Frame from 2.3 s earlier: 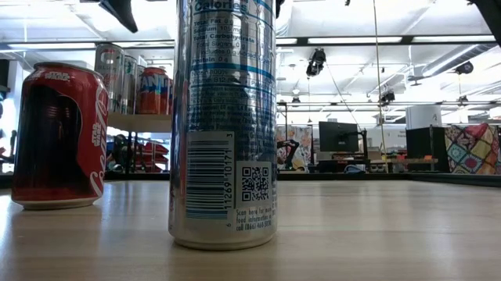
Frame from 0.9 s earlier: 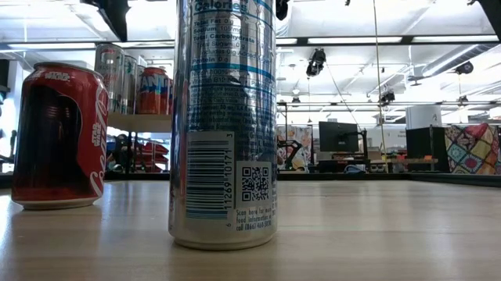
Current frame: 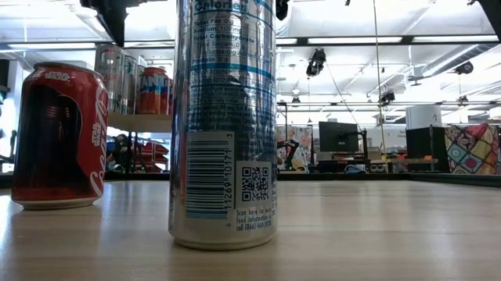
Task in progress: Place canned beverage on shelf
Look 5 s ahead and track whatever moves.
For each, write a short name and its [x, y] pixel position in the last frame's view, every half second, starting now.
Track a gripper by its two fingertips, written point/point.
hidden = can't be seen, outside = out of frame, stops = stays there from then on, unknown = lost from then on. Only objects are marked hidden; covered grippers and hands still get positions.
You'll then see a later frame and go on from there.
robot's left gripper: [120, 47]/[120, 47] [118, 48]/[118, 48] [116, 45]/[116, 45] [115, 45]/[115, 45] [119, 29]/[119, 29] [130, 8]/[130, 8] outside outside outside outside outside
robot's right gripper: [247, 16]/[247, 16] [247, 16]/[247, 16] [247, 16]/[247, 16] [247, 16]/[247, 16] [247, 15]/[247, 15] [246, 16]/[246, 16] [255, 5]/[255, 5] outside outside outside outside

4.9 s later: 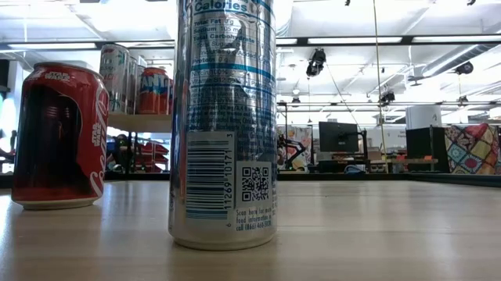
blue and silver Red Bull can: [224, 116] [224, 116] [224, 116] [222, 115] [222, 115] [227, 78] [226, 12] [227, 8] [209, 4] [214, 10] [209, 5]
robot's left gripper: outside outside outside outside outside outside outside outside outside outside [196, 3]/outside
robot's right gripper: outside outside outside/[244, 15] outside/[227, 36] outside/[222, 44] outside/[226, 26] outside outside outside outside outside

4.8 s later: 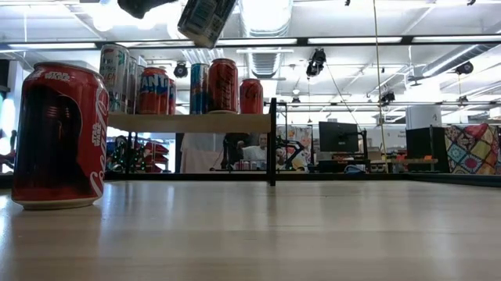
blue and silver Red Bull can: [211, 6] [206, 2] [205, 2] [210, 6] [208, 7] [202, 6] [201, 6] [204, 11] [208, 7] [198, 10] [194, 15]
robot's left gripper: outside [204, 3]/outside [210, 2]/outside [209, 10]/outside [192, 14]/[199, 11] [186, 16]/[196, 15] [190, 13]/[200, 10] [187, 10]/[199, 3] outside outside outside

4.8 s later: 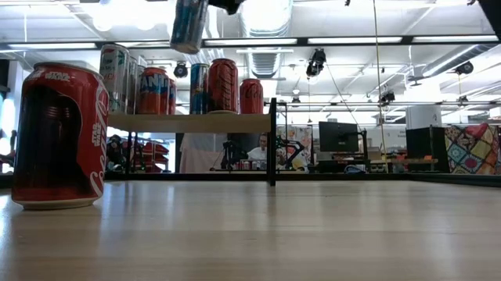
blue and silver Red Bull can: [190, 13] [199, 19] [196, 14] [199, 15] [201, 20] [203, 39] [204, 59] [208, 81] [219, 110] [229, 129] [234, 137]
robot's right gripper: outside outside outside outside outside [208, 9]/[191, 25] [211, 25]/[191, 40] [214, 56]/[202, 62] [213, 62]/[203, 70] [230, 89]/[216, 96] [231, 84]/[216, 94]

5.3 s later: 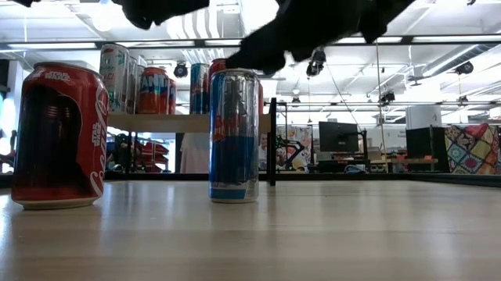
blue and silver Red Bull can: [234, 137] [234, 137] [234, 137] [234, 137] [227, 108] [220, 79] [195, 48] [183, 46] [186, 60] [186, 65] [186, 69]
robot's left gripper: [205, 1]/outside [236, 30]/[234, 2] [246, 69]/[250, 52] [248, 94]/[254, 80] [249, 99]/[253, 89] [243, 58]/[249, 45] [196, 16]/[205, 4] [188, 21]/[200, 19] [190, 41]/[202, 38] [191, 43]/[203, 39] [187, 46]/[199, 43]
robot's right gripper: [244, 45]/[228, 62] outside/[261, 14] outside/[265, 9] outside/[265, 13] outside/[265, 15] outside/[266, 16] outside/[265, 19] stops

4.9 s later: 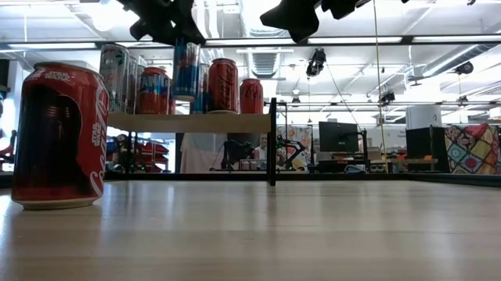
blue and silver Red Bull can: [186, 69] [186, 71] [186, 79] [188, 81] [190, 83] [190, 83] [191, 83] [191, 83] [193, 83] stops
robot's left gripper: [190, 45]/[201, 41] [187, 46]/[198, 42] [189, 56]/[201, 53] [190, 58]/[202, 54] [191, 63]/[205, 59] [192, 58]/[206, 55] [190, 38]/[202, 36] [167, 63]/[167, 64] [172, 66]/[172, 66] [180, 72]/[180, 72] [175, 46]/[175, 46]
robot's right gripper: outside/[265, 18] outside/[263, 13] outside/[263, 13] outside/[263, 13] outside/[263, 13] outside/[263, 13] outside/[261, 18] outside/[261, 18] outside/[261, 18] outside/[261, 18] [271, 4]/[259, 27]

